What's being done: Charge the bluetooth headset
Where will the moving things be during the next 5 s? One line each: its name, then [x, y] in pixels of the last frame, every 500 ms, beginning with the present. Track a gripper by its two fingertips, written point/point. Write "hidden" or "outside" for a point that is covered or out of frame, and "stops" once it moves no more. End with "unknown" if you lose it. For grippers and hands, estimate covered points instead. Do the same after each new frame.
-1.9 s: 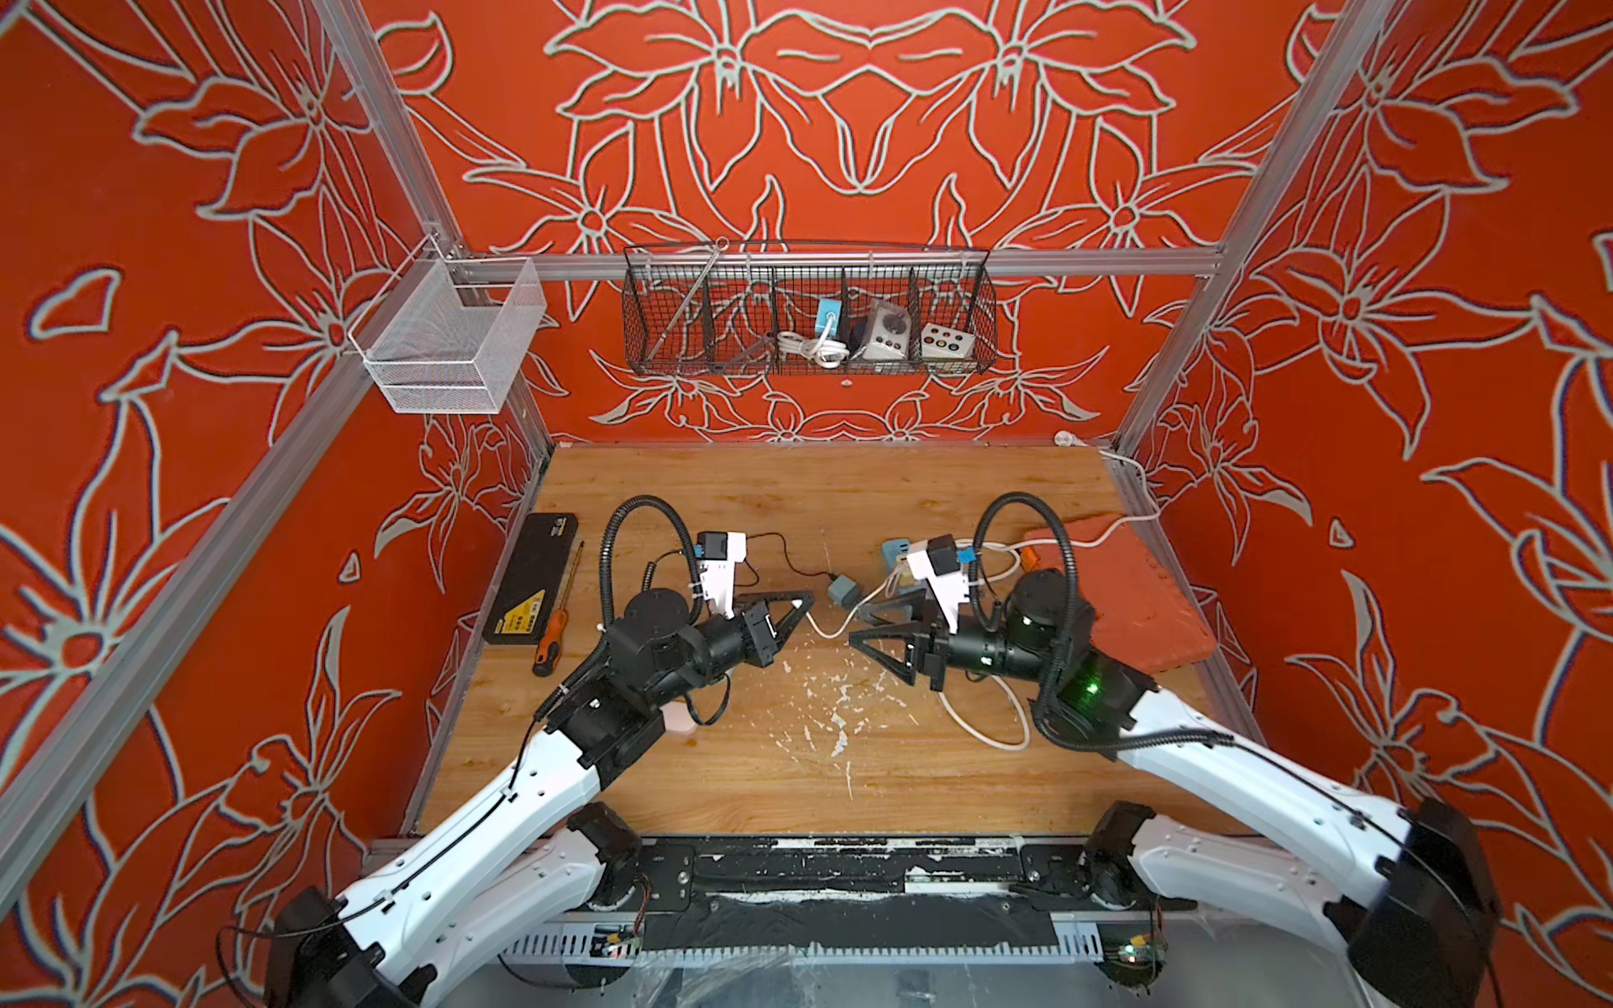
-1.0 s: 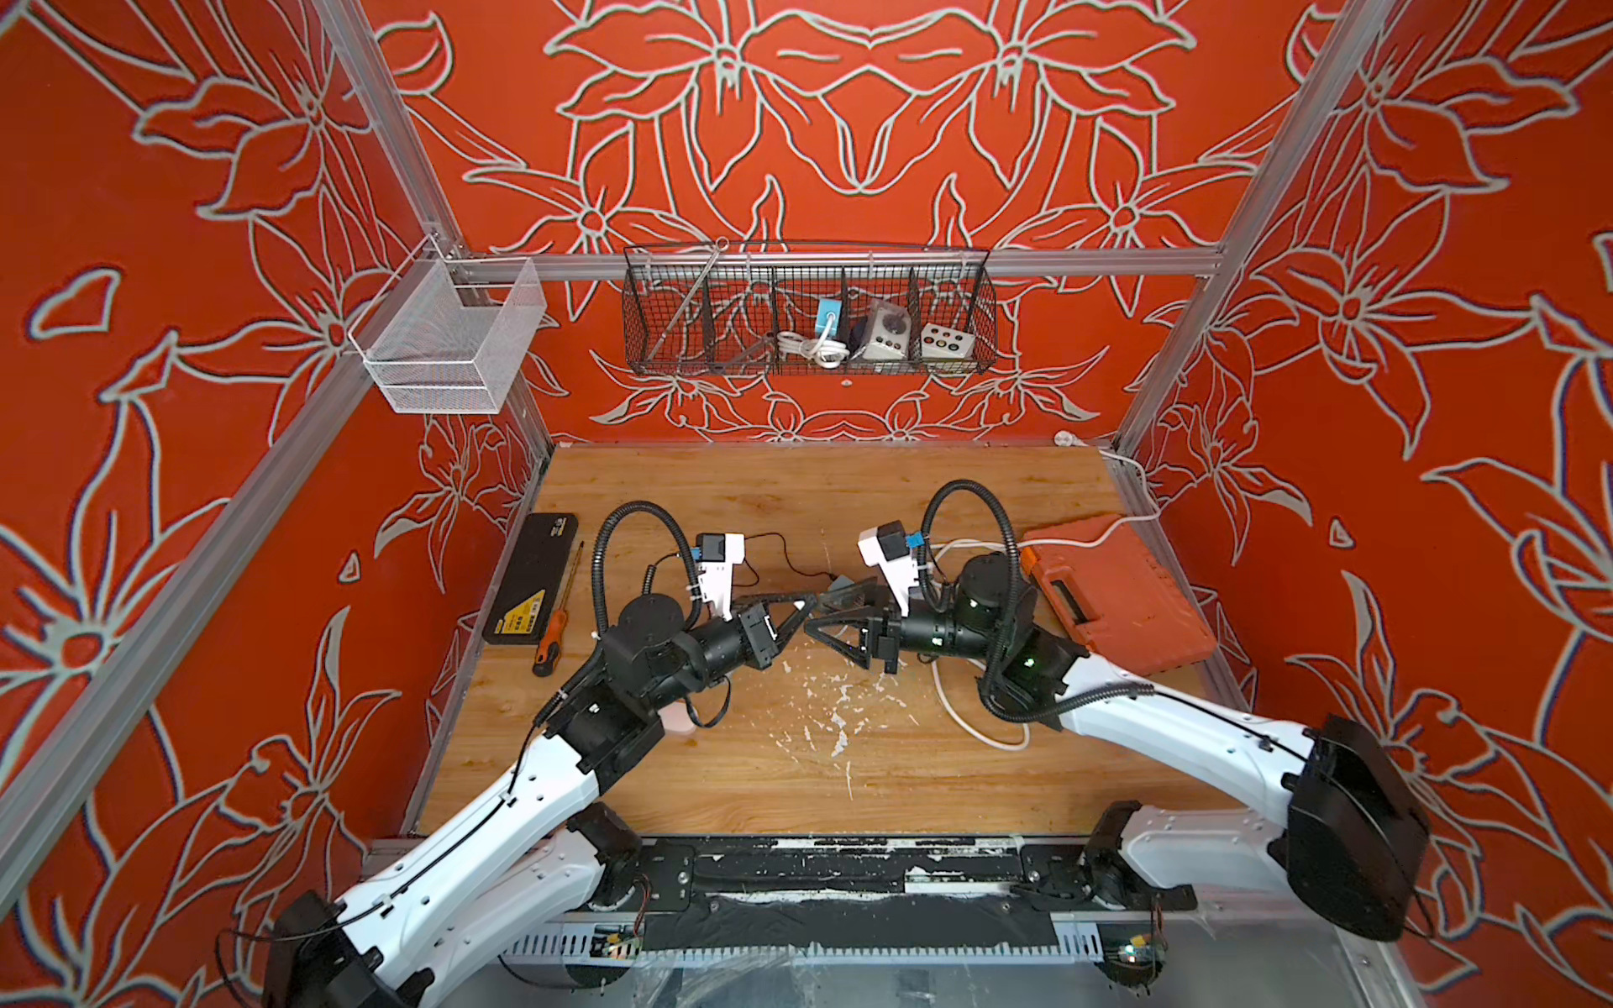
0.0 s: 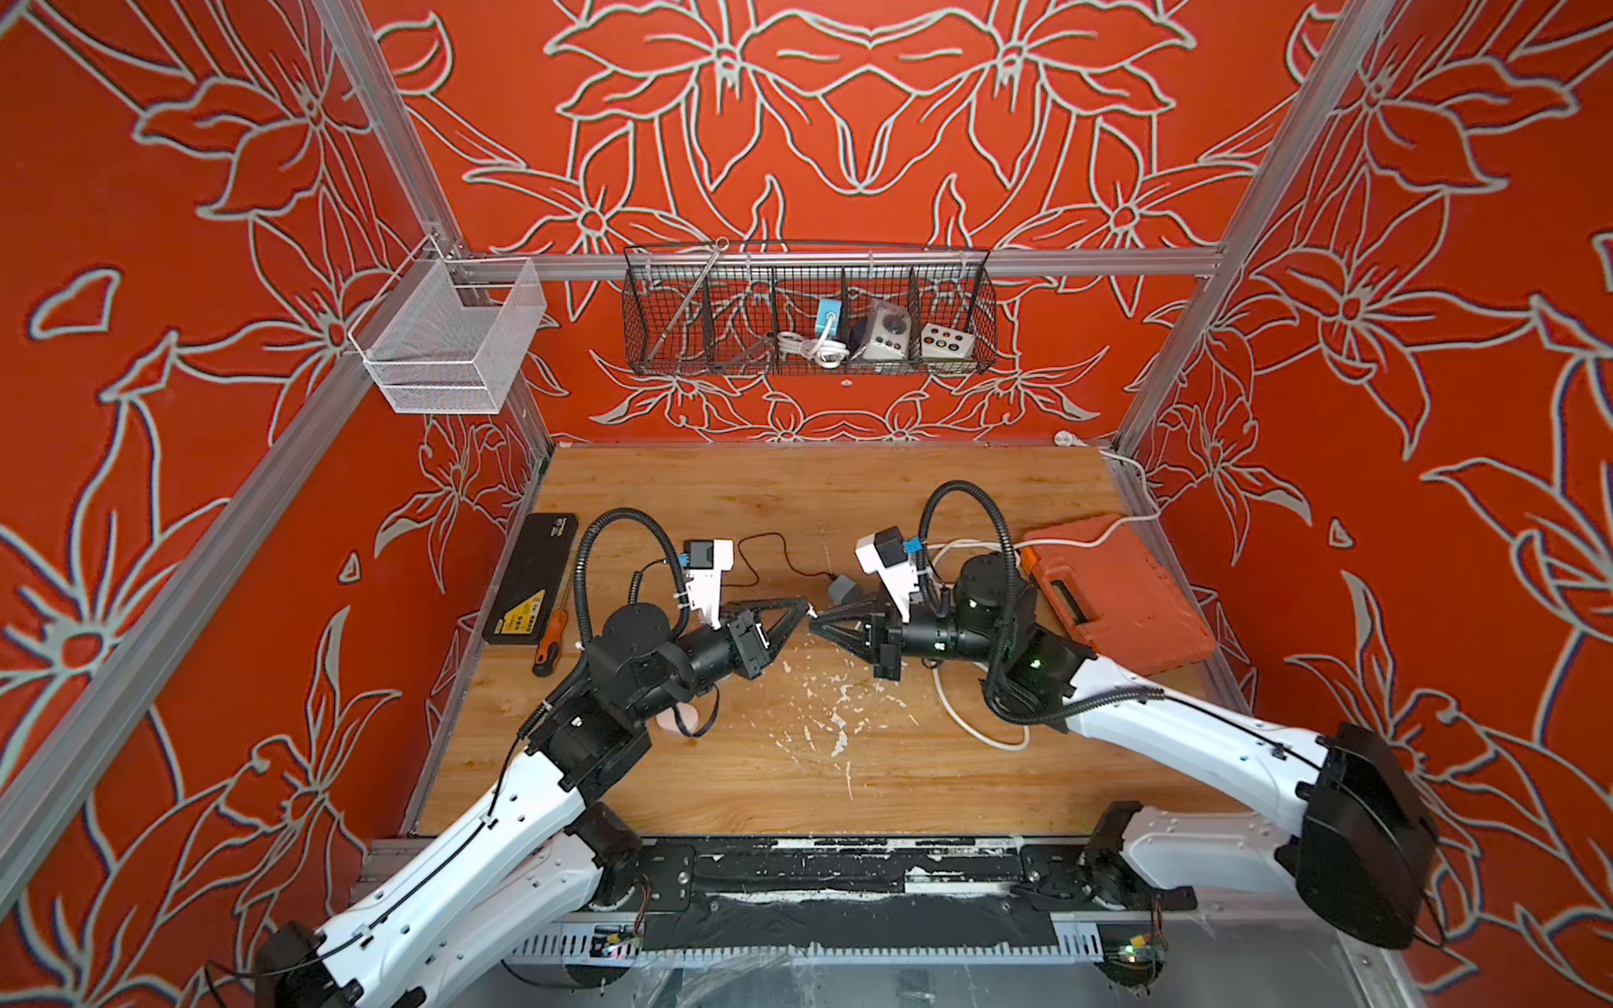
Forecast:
robot's left gripper: [800, 604]/[806, 605] [803, 607]/[809, 607] [805, 605]/[807, 605] [807, 602]/[808, 602] [806, 594]/[806, 594] [782, 597]/[802, 599] [716, 623]/[758, 608] [681, 671]/[730, 627] [696, 683]/[735, 632] [701, 692]/[734, 643] [709, 685]/[730, 652]

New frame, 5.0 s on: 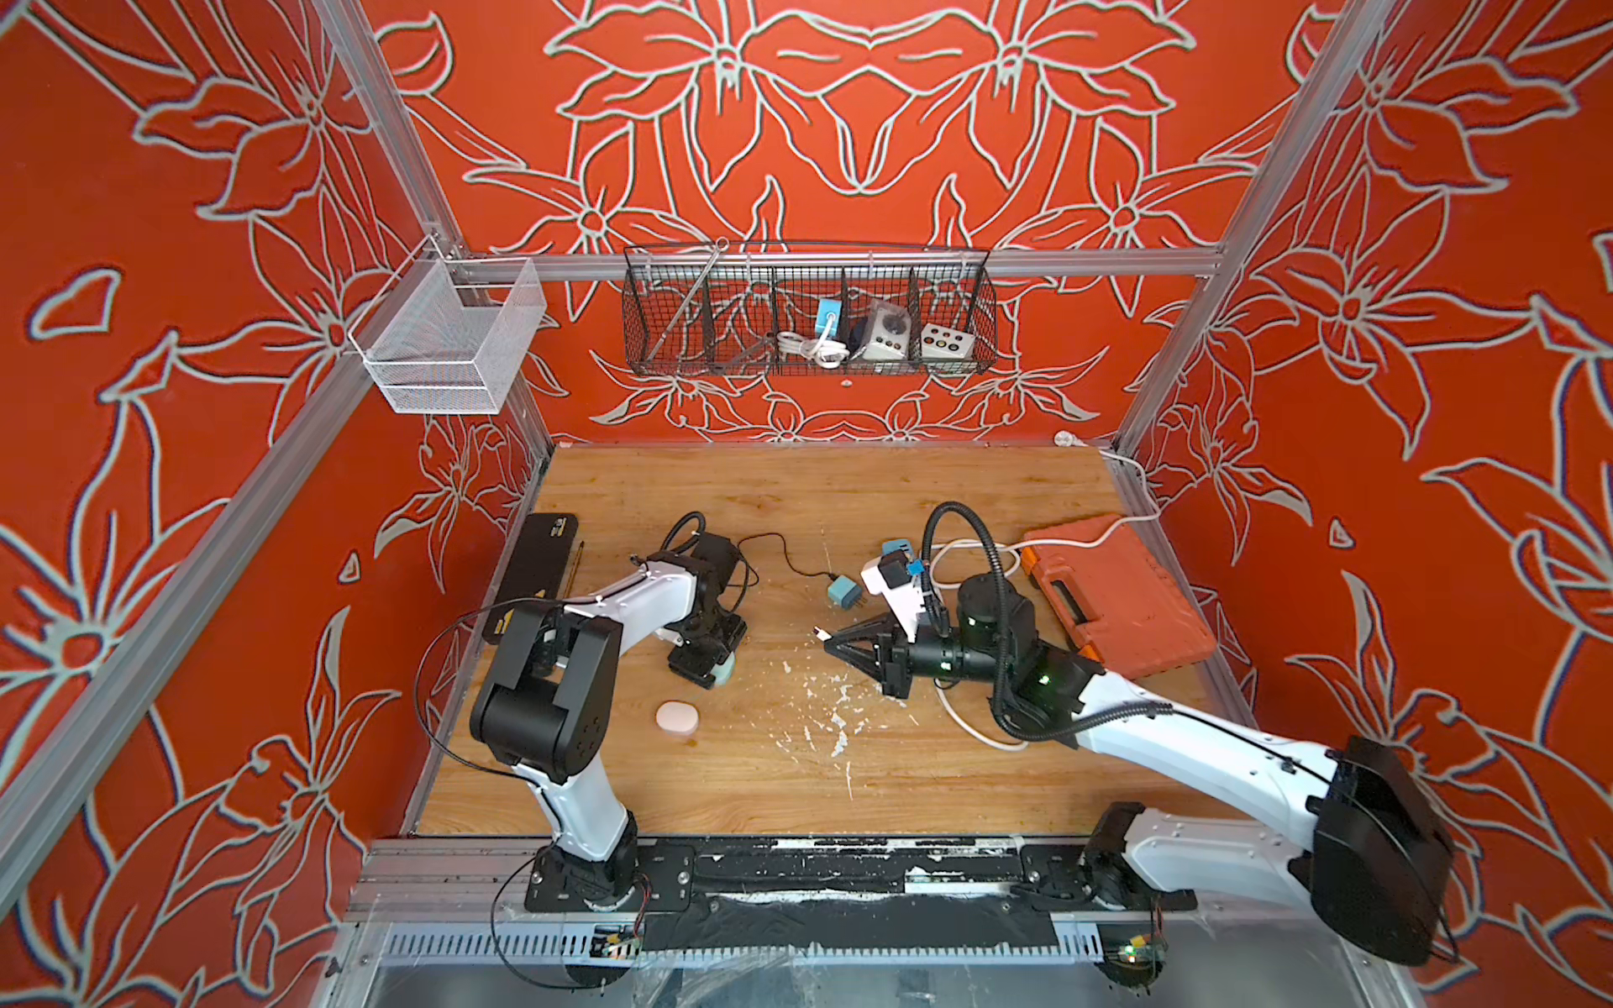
mint green earbud case: [721, 668] [728, 638] [741, 630] [750, 630] [755, 630] stops
robot's left gripper: [709, 685]/[730, 652] [719, 652]/[739, 618] [735, 640]/[752, 608] [748, 638]/[766, 607] stops
robot's right gripper: [825, 646]/[826, 644] [831, 658]/[832, 655] [819, 652]/[820, 650] [790, 649]/[792, 647] [786, 650]/[788, 648] [784, 650]/[785, 647] [780, 647]/[782, 645] stops

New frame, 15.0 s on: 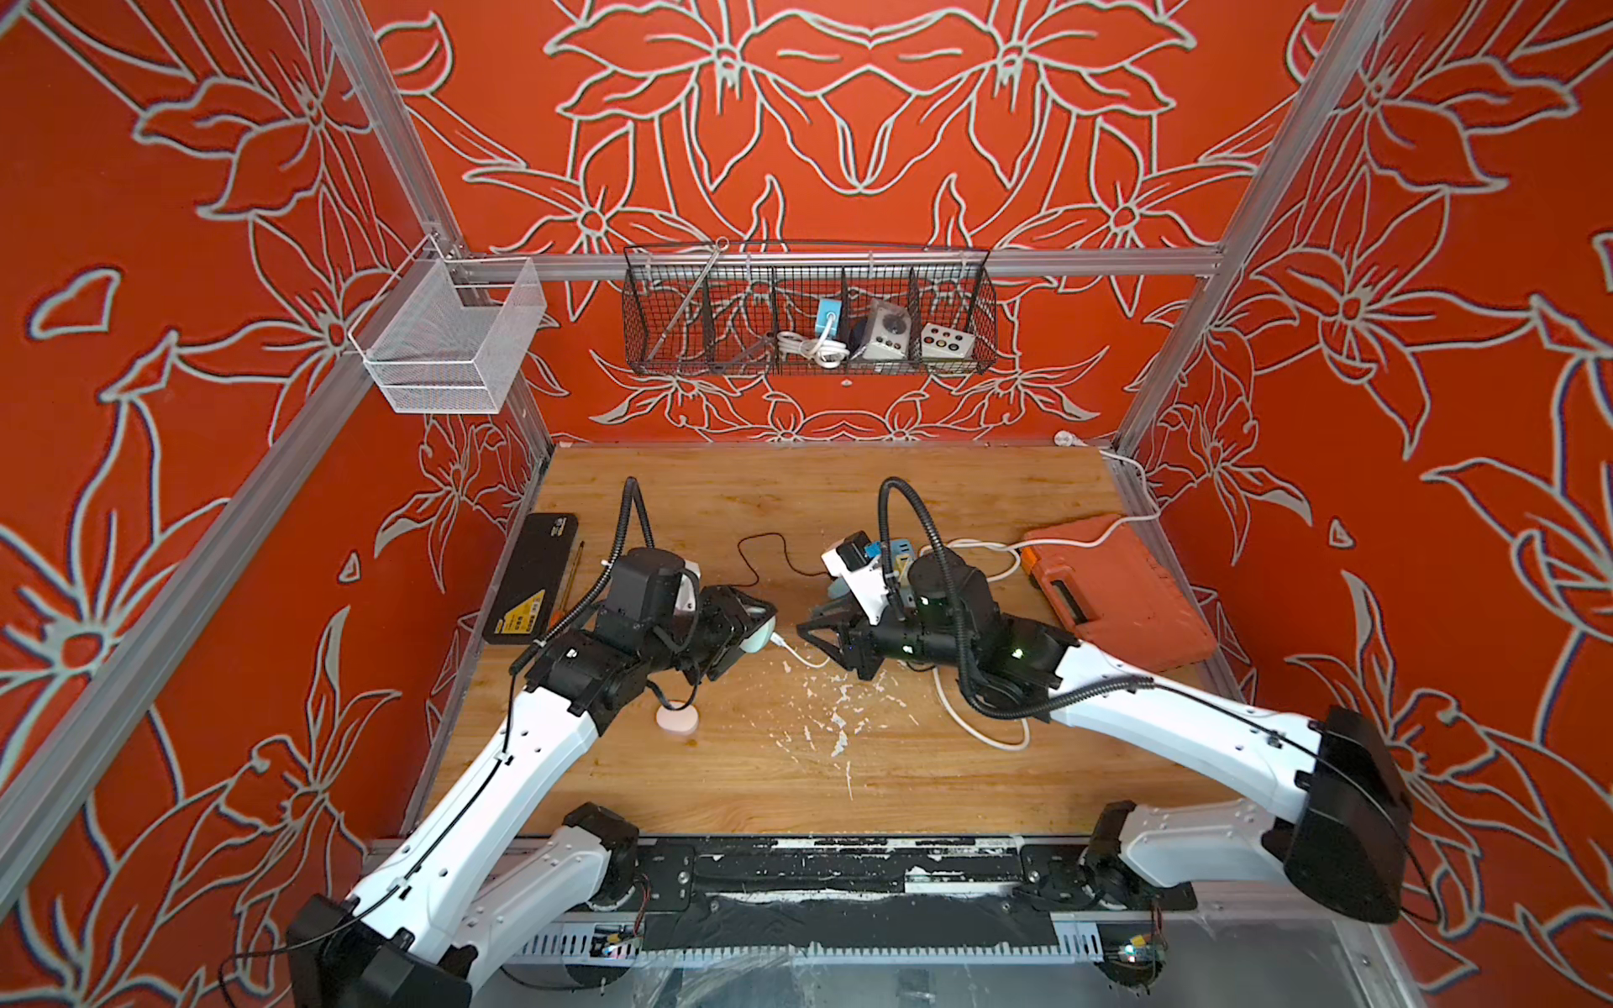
robot's left gripper: [752, 640]/[773, 612] [752, 650]/[775, 623] [751, 673]/[776, 648] [746, 671]/[783, 635] [746, 631]/[788, 597] [795, 606]/[839, 578] [811, 596]/[853, 570] [820, 602]/[860, 578] [829, 608]/[865, 586] [829, 608]/[854, 593] [821, 611]/[841, 602]
robot's right gripper: [797, 631]/[810, 616] [861, 634]/[876, 618] [869, 645]/[885, 630] [868, 646]/[884, 631] [898, 653]/[927, 632] [912, 663]/[953, 638] [920, 674]/[960, 652] stops

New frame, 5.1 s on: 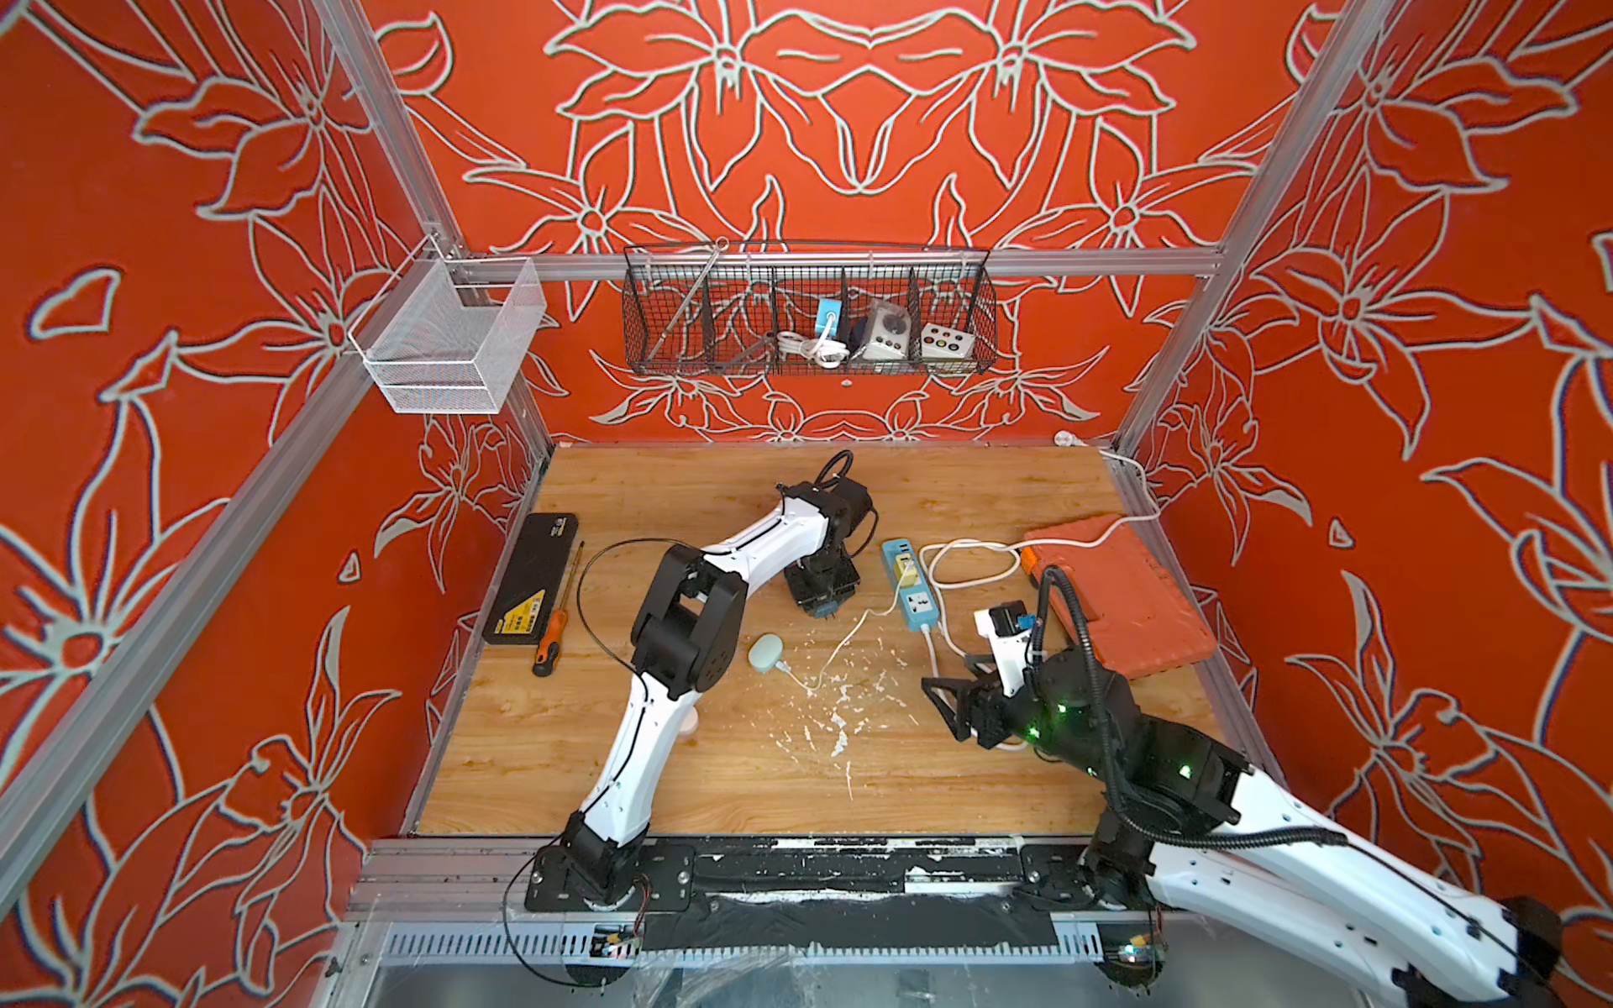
teal charger plug: [824, 602] [795, 571] [787, 599] [793, 614] [804, 618] [815, 622] [826, 618] [836, 600] [872, 571] [892, 558] [895, 551]
thin black cable: hidden [746, 570] [759, 573] [774, 575] hidden hidden hidden [862, 564] [914, 556] [957, 568] [963, 553]
robot's left gripper: [815, 610]/[836, 602] [784, 572]/[809, 568] [780, 603]/[805, 607] [786, 621]/[808, 634] [797, 631]/[818, 649] [804, 636]/[823, 656] [803, 639]/[823, 661] [783, 621]/[824, 661] [792, 616]/[840, 648] [867, 594]/[913, 633] [918, 618]/[956, 672]
robot's right gripper: [923, 681]/[964, 661] [925, 660]/[966, 644] [903, 617]/[942, 608] [848, 613]/[876, 610] [813, 616]/[839, 614] [802, 637]/[823, 635] [803, 640]/[815, 639] [827, 607]/[838, 606] [872, 569]/[881, 567] [899, 550]/[905, 550] [903, 542]/[907, 544]

